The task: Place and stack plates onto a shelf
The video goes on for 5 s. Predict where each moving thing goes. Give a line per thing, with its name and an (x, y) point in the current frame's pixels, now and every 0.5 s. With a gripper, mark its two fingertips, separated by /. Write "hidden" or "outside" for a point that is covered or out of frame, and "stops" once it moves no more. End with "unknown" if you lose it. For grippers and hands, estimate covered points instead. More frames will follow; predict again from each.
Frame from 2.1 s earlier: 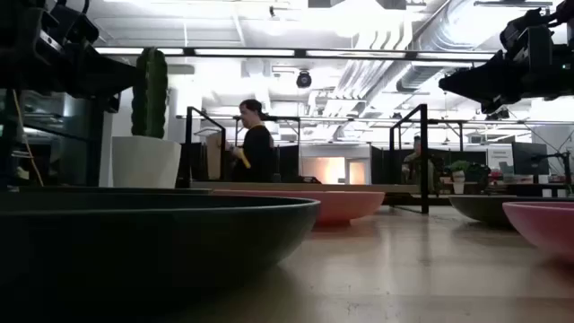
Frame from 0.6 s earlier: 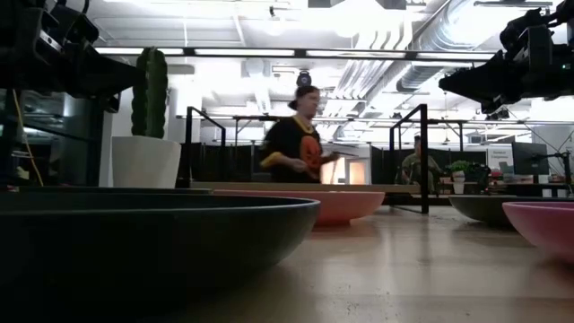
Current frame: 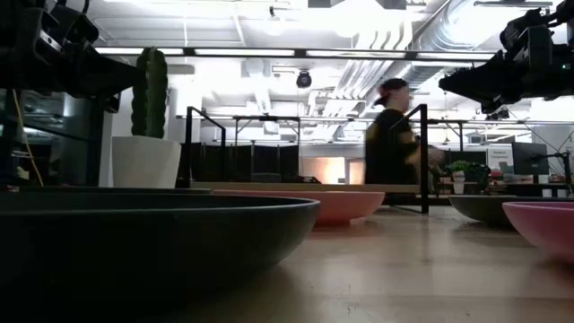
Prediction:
robot's right gripper: (438, 85)/(438, 85) (438, 85)/(438, 85) (438, 85)/(438, 85) (439, 85)/(438, 85) (438, 85)/(438, 85) (438, 85)/(438, 85) (439, 85)/(439, 85) (438, 85)/(438, 85) (438, 84)/(438, 84) (452, 27)/(452, 27) (447, 5)/(447, 5)

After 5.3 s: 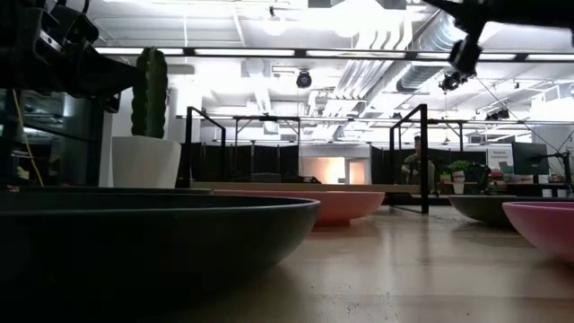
salmon plate: (300, 206) (300, 206) (300, 206) (295, 206) (305, 206) (330, 148) (323, 135) (319, 109) (314, 108) (317, 141) (324, 160)
wooden shelf with black frame: (305, 178) (305, 178) (305, 178) (305, 178) (305, 178) (305, 178) (302, 178) (295, 178) stops
robot's right gripper: outside (396, 126)/(411, 141) (368, 187)/(390, 196) (359, 203)/(378, 207) (372, 204)/(372, 205) (376, 122)/(376, 122) (367, 129)/(367, 129) (363, 110)/(363, 110) (365, 89)/(365, 89) (343, 122)/(343, 122) (353, 141)/(353, 141)

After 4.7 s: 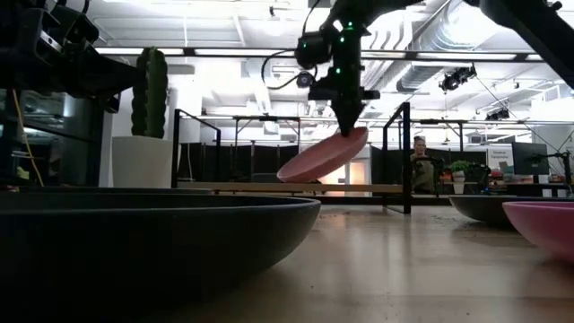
salmon plate: (323, 157) (325, 162) (335, 171) (333, 172) (332, 173) (338, 173) (345, 173) stops
robot's right gripper: (346, 136)/(346, 136) (354, 141)/(354, 141) (299, 137)/(299, 137) (290, 165)/(290, 165) (277, 167)/(277, 167) (292, 172)/(292, 172) (289, 156)/(289, 156) (265, 73)/(265, 73) (291, 28)/(291, 28) (309, 13)/(309, 13) (355, 32)/(355, 32)

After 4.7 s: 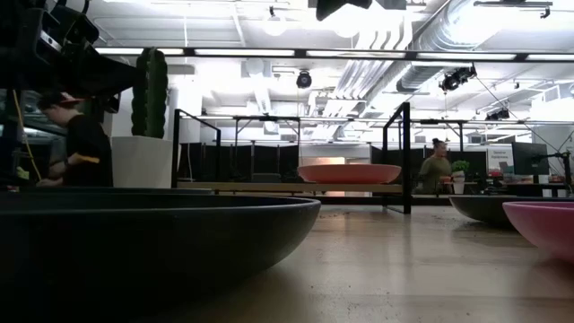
dark green plate: (115, 205) (115, 205) (115, 205) (115, 205) (115, 205) (115, 205) (115, 205) (115, 205) (115, 205) (115, 205) (169, 131)
robot's left gripper: (147, 77)/(147, 77) (147, 77)/(147, 77) (148, 56)/(148, 56) (148, 55)/(148, 55) (147, 17)/(145, 12) (117, 56)/(115, 30) (64, 115)/(83, 106) (69, 138)/(85, 137) (56, 178)/(75, 178) (62, 201)/(79, 199) (114, 150)/(115, 150)
robot's right gripper: (321, 20)/(321, 20) (378, 22)/(378, 22) outside outside outside outside outside stops

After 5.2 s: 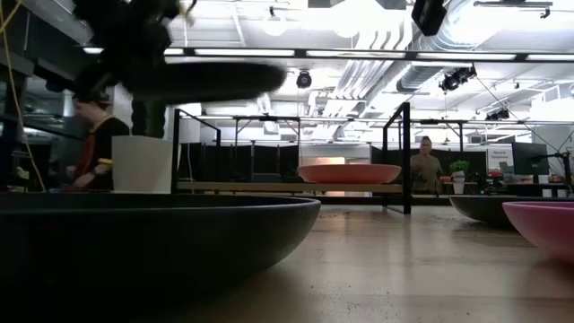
dark green plate: (205, 83) (257, 87) (236, 106) (232, 126) (239, 157) (248, 173) stops
robot's left gripper: (166, 94)/(166, 93) (222, 98)/(222, 98) (201, 99)/(202, 99) (197, 134)/(198, 133) (206, 165)/(206, 165) (209, 169)/(212, 166) (205, 155)/(216, 147) (240, 52)/(248, 38) outside outside outside
robot's right gripper: outside outside outside outside outside outside outside outside outside (461, 122)/(461, 122) (430, 164)/(430, 164)

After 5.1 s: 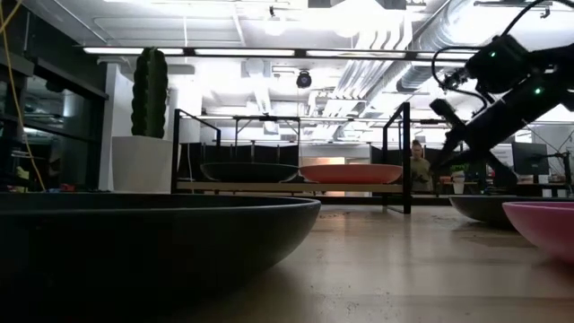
bright pink plate: (549, 229) (549, 229) (549, 229) (549, 229) (549, 229) (549, 229) (549, 229) (549, 229) (549, 229) (546, 222) (544, 216)
robot's right gripper: (429, 169)/(429, 169) (407, 170)/(407, 170) (396, 170)/(396, 170) (402, 149)/(402, 149) (433, 76)/(433, 76) outside outside outside outside outside outside

